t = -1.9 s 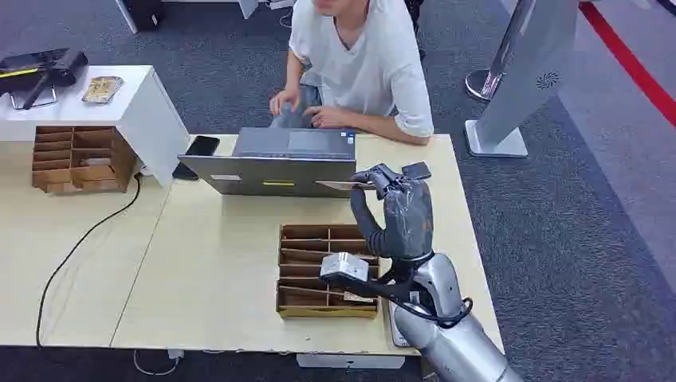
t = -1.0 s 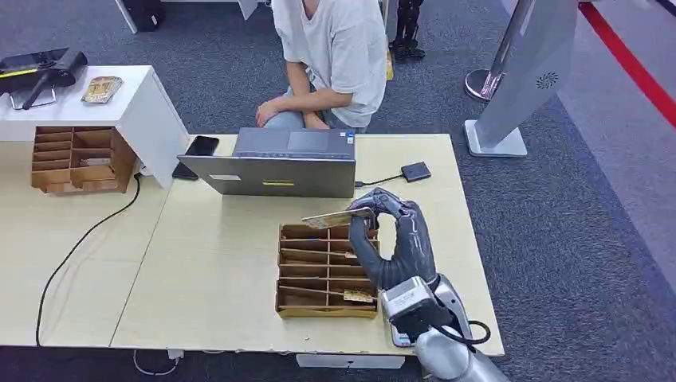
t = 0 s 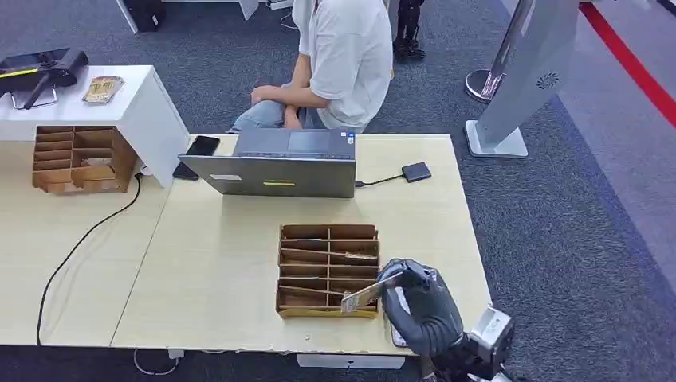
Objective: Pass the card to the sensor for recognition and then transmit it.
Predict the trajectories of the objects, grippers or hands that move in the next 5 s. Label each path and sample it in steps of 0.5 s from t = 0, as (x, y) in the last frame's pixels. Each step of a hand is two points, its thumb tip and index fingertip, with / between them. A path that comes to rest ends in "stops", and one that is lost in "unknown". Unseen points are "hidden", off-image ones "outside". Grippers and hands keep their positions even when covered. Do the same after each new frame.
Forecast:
brown printed card: (371, 293) (381, 310) (391, 327) (396, 328) (403, 325) (406, 316) (407, 311) (409, 311) (412, 308) (415, 303) (418, 301)
robot hand: (389, 287)/(379, 278) (398, 305)/(391, 294) (408, 323)/(402, 311) (412, 326)/(408, 313) (417, 325)/(415, 312) (418, 317)/(417, 303) (418, 312)/(420, 299) (422, 313)/(422, 299) (424, 309)/(425, 294) (426, 304)/(428, 287) (425, 301)/(431, 284)
human hand on the left: (255, 89)/(253, 102) (254, 88)/(252, 102) (253, 88)/(251, 101) (254, 78)/(251, 91) (255, 74)/(252, 87) (256, 72)/(253, 85) (257, 71)/(253, 84) (253, 77)/(250, 91) (258, 90)/(257, 104) (266, 102)/(267, 117) (277, 110)/(280, 124)
human hand on the right: (297, 126)/(289, 132) (290, 126)/(287, 132) (283, 127)/(285, 133) (265, 122)/(267, 130) (259, 119)/(260, 130) (255, 119)/(256, 130) (253, 119)/(256, 130) (263, 123)/(266, 131) (294, 125)/(300, 132) (326, 126)/(338, 132) (348, 126)/(363, 133)

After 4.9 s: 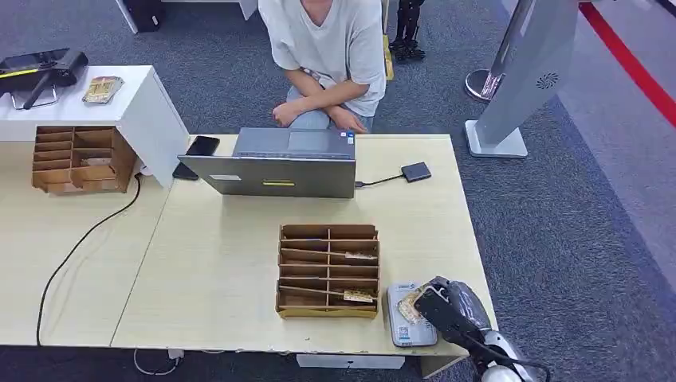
brown printed card: (418, 302) (418, 300) (418, 296) (417, 292) (416, 279) (420, 260) (419, 240) (412, 212) (370, 164) (351, 153) (363, 152)
robot hand: (426, 302)/(431, 285) (425, 299)/(430, 281) (425, 294)/(429, 278) (425, 290)/(428, 275) (426, 281)/(429, 266) (431, 262)/(429, 250) (430, 242)/(427, 231) (424, 214)/(418, 204) (380, 165)/(377, 153) (359, 154)/(354, 139) (346, 175)/(360, 131)
human hand on the left: (277, 109)/(280, 123) (278, 114)/(281, 127) (313, 117)/(317, 128) (348, 119)/(353, 130) (361, 120)/(367, 131) (365, 120)/(369, 132) stops
human hand on the right: (346, 127)/(362, 133) (353, 126)/(367, 132) (332, 78)/(337, 79) (311, 30)/(307, 26) (326, 6)/(319, 1) (380, 133)/(387, 141) (373, 132)/(380, 140) (365, 158)/(383, 173) (357, 184)/(373, 201) (324, 146)/(325, 165) (346, 146)/(349, 163)

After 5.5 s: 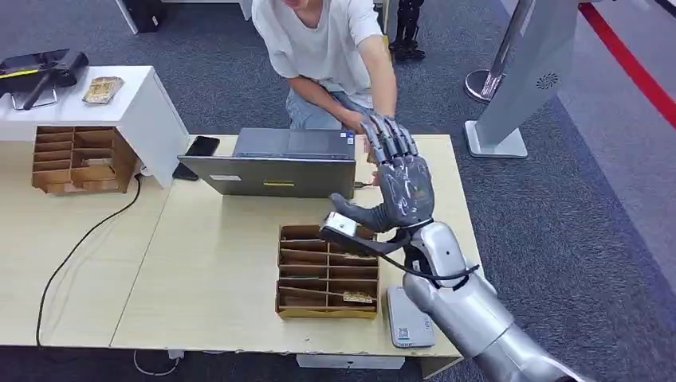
brown printed card: (376, 151) (395, 113) hidden hidden hidden hidden hidden hidden hidden hidden hidden
robot hand: (334, 196)/(365, 123) (343, 241)/(370, 151) (368, 296)/(387, 191) (390, 341)/(396, 231) (390, 352)/(389, 248) (379, 349)/(383, 250) (360, 344)/(379, 250) (340, 331)/(374, 251) (327, 322)/(363, 255) (330, 322)/(355, 260) (330, 325)/(351, 262)
human hand on the left: (369, 122)/(371, 133) (363, 120)/(367, 132) (353, 117)/(357, 130) (356, 118)/(360, 130) (369, 115)/(374, 125) (386, 107)/(392, 114) (387, 106)/(393, 113) (384, 109)/(390, 116) (381, 112)/(387, 120) (372, 109)/(377, 118) (389, 107)/(395, 114)
human hand on the right: (369, 146)/(372, 160) (368, 110)/(372, 126) (343, 114)/(348, 129) (346, 112)/(353, 129) (359, 107)/(372, 126) (374, 102)/(392, 118) (375, 101)/(391, 115) (376, 104)/(389, 118) (376, 108)/(386, 123) (365, 101)/(378, 120) (344, 93)/(354, 110)

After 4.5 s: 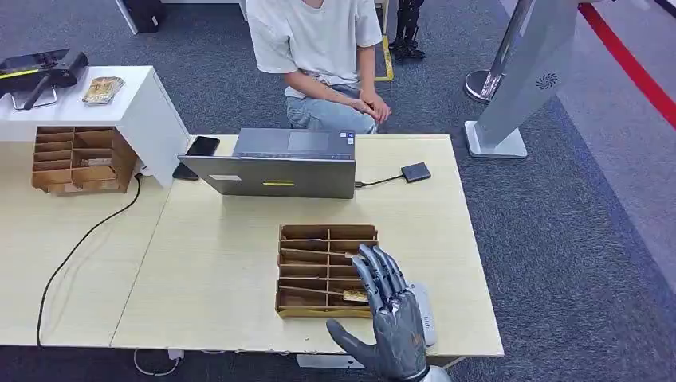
robot hand: (330, 322)/(355, 260) (330, 325)/(351, 262) (335, 328)/(349, 266) (346, 331)/(359, 271) (353, 336)/(365, 276) (353, 335)/(361, 283) (350, 330)/(351, 292) (349, 325)/(345, 295) (346, 320)/(346, 292) (348, 317)/(348, 291) (352, 308)/(351, 291)
human hand on the left: (372, 109)/(377, 118) (389, 107)/(395, 114) (399, 110)/(404, 115) (405, 108)/(410, 114) stops
human hand on the right: (365, 101)/(378, 120) (344, 93)/(354, 110) (349, 96)/(360, 111) (357, 97)/(370, 113) stops

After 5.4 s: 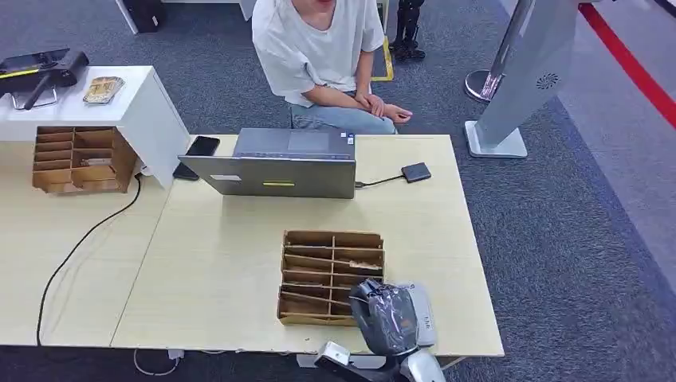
yellow printed card: (364, 300) (366, 292) (368, 284) (370, 276) (360, 244) (349, 211) (342, 186) (335, 172) (334, 166) (354, 144) (374, 121)
robot hand: (355, 302)/(354, 291) (356, 296)/(356, 285) (358, 291)/(357, 279) (359, 285)/(359, 272) (349, 256)/(348, 243) (339, 228)/(336, 214) (331, 204)/(330, 189) (326, 189)/(326, 165) (323, 204)/(323, 147) (319, 243)/(341, 177) (316, 283)/(360, 208)
human hand on the left: (406, 109)/(412, 114) (405, 107)/(411, 112) (404, 106)/(411, 110) (404, 104)/(410, 109) (402, 104)/(408, 108) (400, 104)/(406, 108) (399, 104)/(405, 107) (398, 102)/(405, 106) (397, 103)/(403, 107) (391, 105)/(398, 112) (384, 107)/(392, 117)
human hand on the right: (359, 99)/(373, 115) (360, 95)/(375, 110) (361, 91)/(376, 105) (361, 87)/(378, 100) (349, 112)/(364, 128) (337, 138)/(349, 155) (327, 148)/(342, 164) (319, 146)/(339, 162) (322, 135)/(341, 158) (345, 122)/(360, 142) (368, 109)/(378, 125)

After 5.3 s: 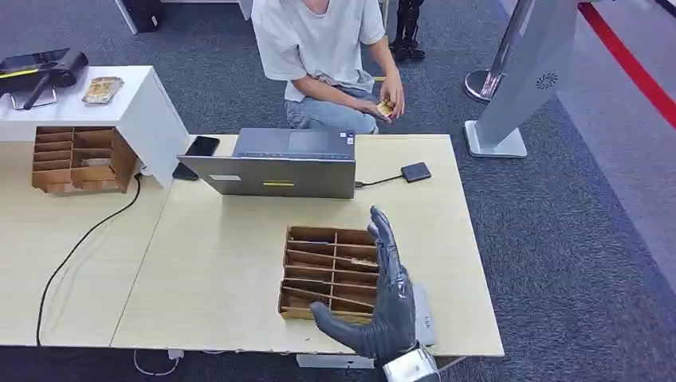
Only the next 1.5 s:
robot hand: (314, 306)/(371, 227) (337, 313)/(365, 240) (361, 321)/(360, 254) (375, 325)/(357, 262)

